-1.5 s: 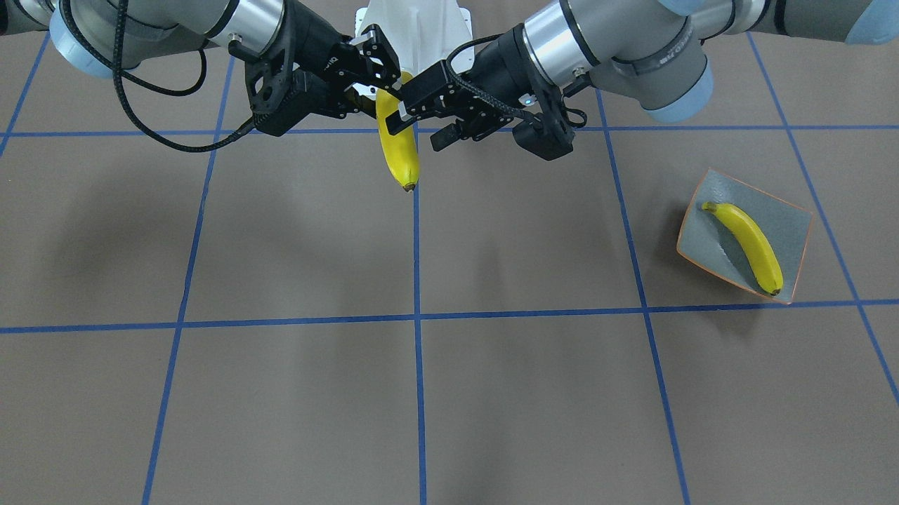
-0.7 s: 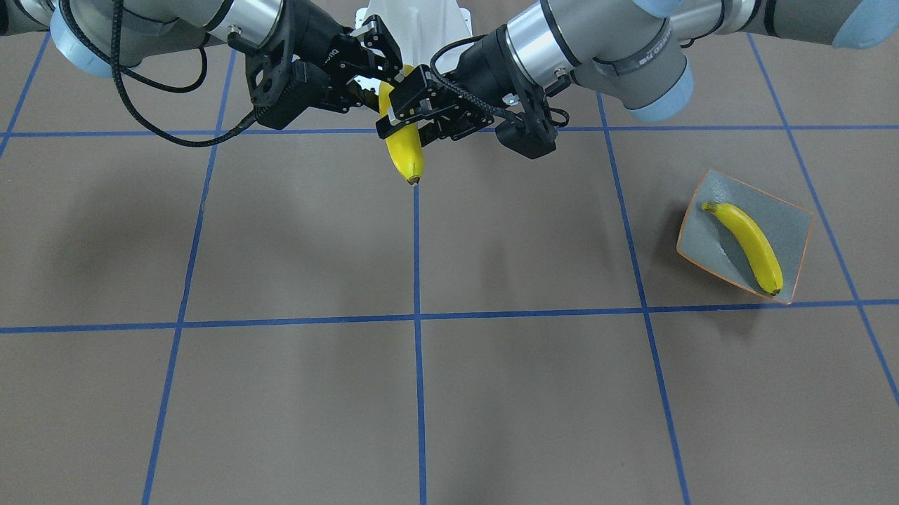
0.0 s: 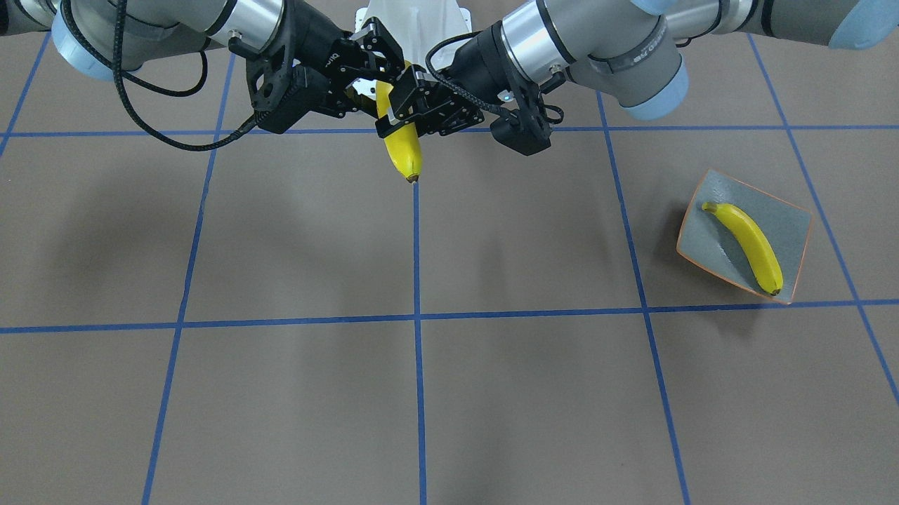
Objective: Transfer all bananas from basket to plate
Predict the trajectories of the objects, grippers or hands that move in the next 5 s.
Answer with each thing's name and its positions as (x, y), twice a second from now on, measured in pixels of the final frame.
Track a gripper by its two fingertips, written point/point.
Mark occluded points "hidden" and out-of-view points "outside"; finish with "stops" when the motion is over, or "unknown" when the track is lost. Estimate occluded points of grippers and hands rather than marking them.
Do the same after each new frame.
yellow banana: (399, 126) (410, 128) (421, 129) (548, 163) (701, 204) (758, 211) (781, 207) (790, 212) (795, 223) (796, 229) (789, 233)
robot's left gripper: (397, 138)/(378, 131) (397, 138)/(379, 131) (431, 148)/(413, 142) (571, 181)/(558, 179) (707, 221)/(699, 227) (763, 227)/(752, 234) (793, 219)/(779, 226) (801, 230)/(785, 237) (802, 238)/(786, 247) (802, 246)/(786, 254) (814, 246)/(784, 261)
robot's right gripper: (412, 95)/(387, 113) (412, 79)/(367, 116) (359, 91)/(316, 127) (255, 131)/(216, 159) (176, 172)/(141, 187) (147, 198)/(113, 207) (142, 203)/(107, 211) (138, 204)/(103, 210) stops

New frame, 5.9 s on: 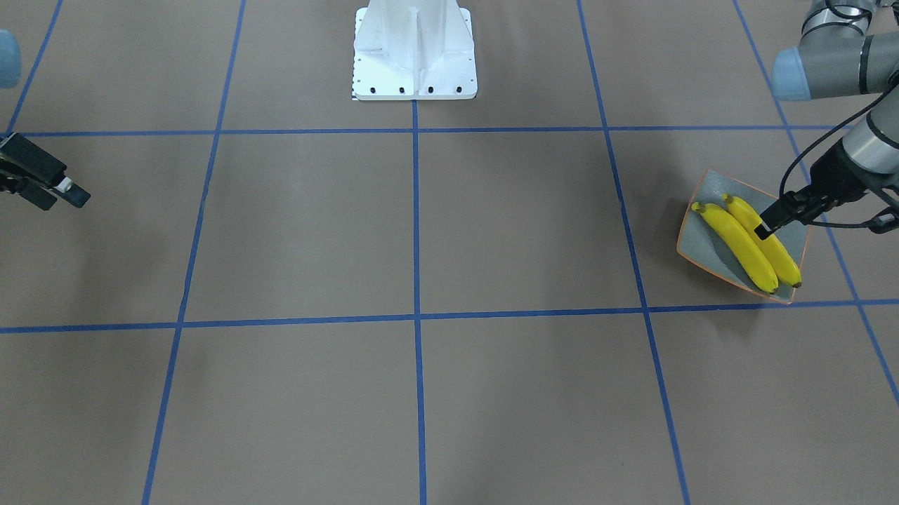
robot's left gripper: (797, 223)/(757, 235) (788, 204)/(751, 212) (783, 200)/(747, 208) stops
robot's right gripper: (83, 203)/(51, 206) (3, 194)/outside outside outside outside outside outside outside outside outside outside

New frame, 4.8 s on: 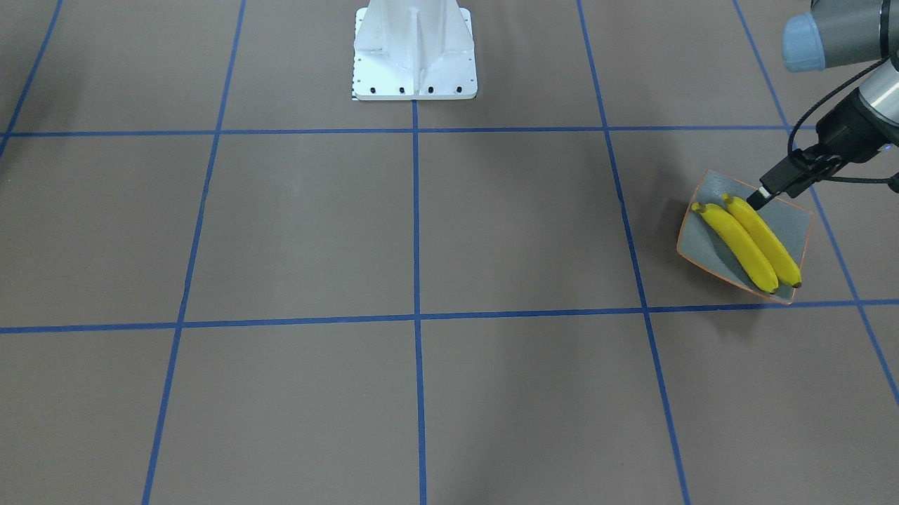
large yellow banana: hidden hidden hidden hidden hidden (235, 255) (288, 232) (371, 198) (396, 192) (420, 186) (420, 180)
robot's left gripper: (785, 196)/(750, 206) (784, 197)/(749, 207) (781, 197)/(747, 207) (769, 204)/(734, 213) (697, 212)/(662, 222) (588, 201)/(546, 206) (516, 177)/(468, 175) (476, 187)/(431, 187) (452, 187)/(412, 195) (440, 182)/(401, 193) (432, 184)/(395, 194)
robot's right gripper: outside outside outside outside outside (196, 215)/(173, 221) (325, 169)/(303, 176) (381, 145)/(360, 153) (413, 138)/(392, 147) (420, 140)/(399, 149) (421, 132)/(400, 141)

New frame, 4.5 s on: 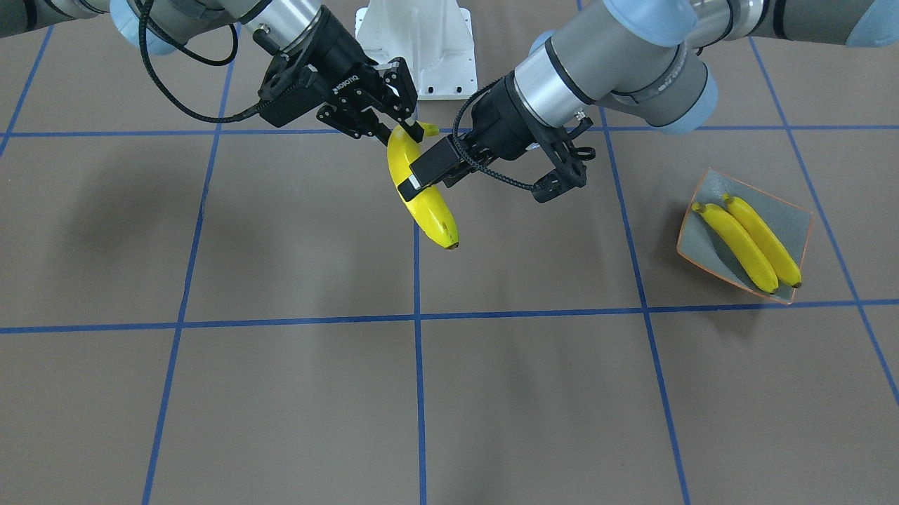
large yellow banana: (420, 187) (420, 181) (420, 176) (419, 175) (418, 173) (440, 172) (475, 171) (584, 190) (718, 216) (747, 227) (756, 236)
robot's left gripper: (440, 182)/(401, 193) (432, 184)/(395, 194) (428, 184)/(395, 193) (425, 183)/(394, 191) (414, 187)/(399, 191) (417, 185)/(402, 189) (481, 186)/(468, 189) (639, 217)/(629, 222) (729, 231)/(719, 238) (766, 239)/(753, 247) (769, 249)/(756, 258)
robot's right gripper: (420, 140)/(399, 149) (421, 132)/(400, 142) (420, 131)/(399, 141) (418, 129)/(396, 139) (419, 125)/(396, 137) (422, 104)/(372, 131) (371, 115)/(322, 140) (308, 163)/(260, 176) (277, 192)/(229, 199) (271, 199)/(223, 205) (268, 205)/(220, 209)

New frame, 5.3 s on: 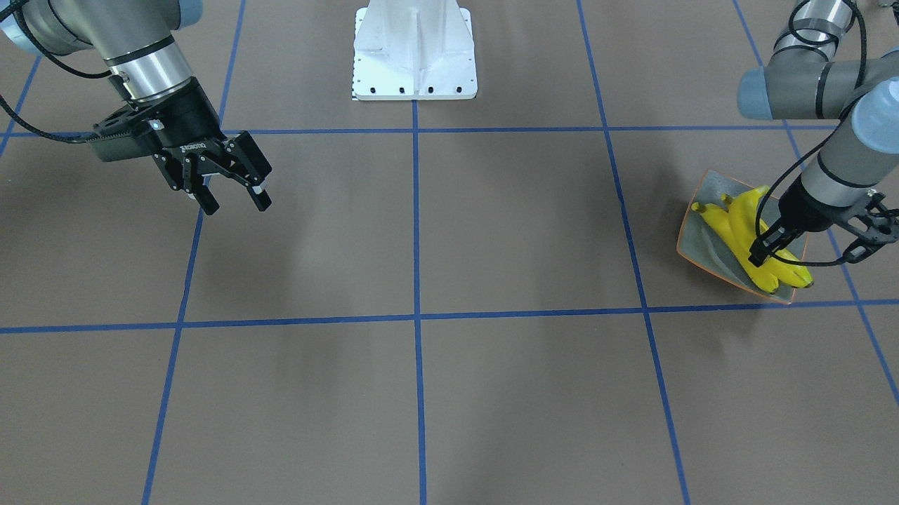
large yellow banana: (761, 241) (758, 246) (755, 251) (746, 251) (737, 251) stops
robot's left gripper: (765, 253)/(752, 263) (763, 258)/(749, 268) (759, 266)/(746, 276) (760, 263)/(741, 278) (765, 248)/(729, 273) (744, 225)/(705, 242) (735, 214)/(695, 230) (731, 212)/(691, 227) stops
robot's right gripper: (265, 209)/(217, 213) (263, 215)/(215, 217) (262, 217)/(213, 219) (261, 218)/(213, 220) (259, 218)/(210, 219) (221, 226)/(168, 229) (77, 247)/(14, 249) outside outside outside outside

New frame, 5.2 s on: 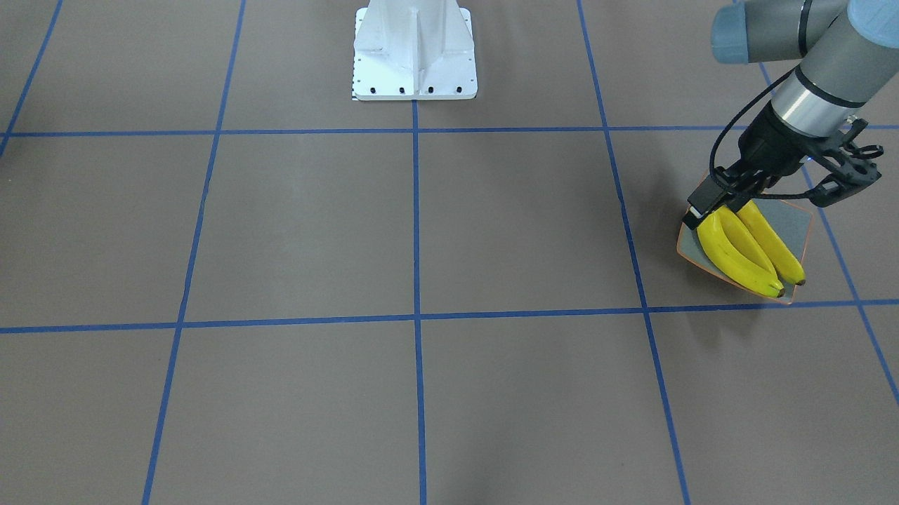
bright yellow banana: hidden hidden hidden hidden hidden hidden hidden hidden hidden (15, 287) (197, 243)
robot's left gripper: (728, 210)/(688, 225) (728, 209)/(688, 223) (729, 207)/(689, 222) (730, 207)/(690, 222) (730, 207)/(690, 222) (730, 206)/(690, 221) (729, 205)/(689, 219) (722, 204)/(682, 216) (703, 204)/(660, 213) (666, 207)/(621, 209) (601, 216)/(558, 210)
robot's right gripper: outside outside outside outside outside outside outside outside outside (96, 242)/(78, 259) (262, 190)/(245, 209)

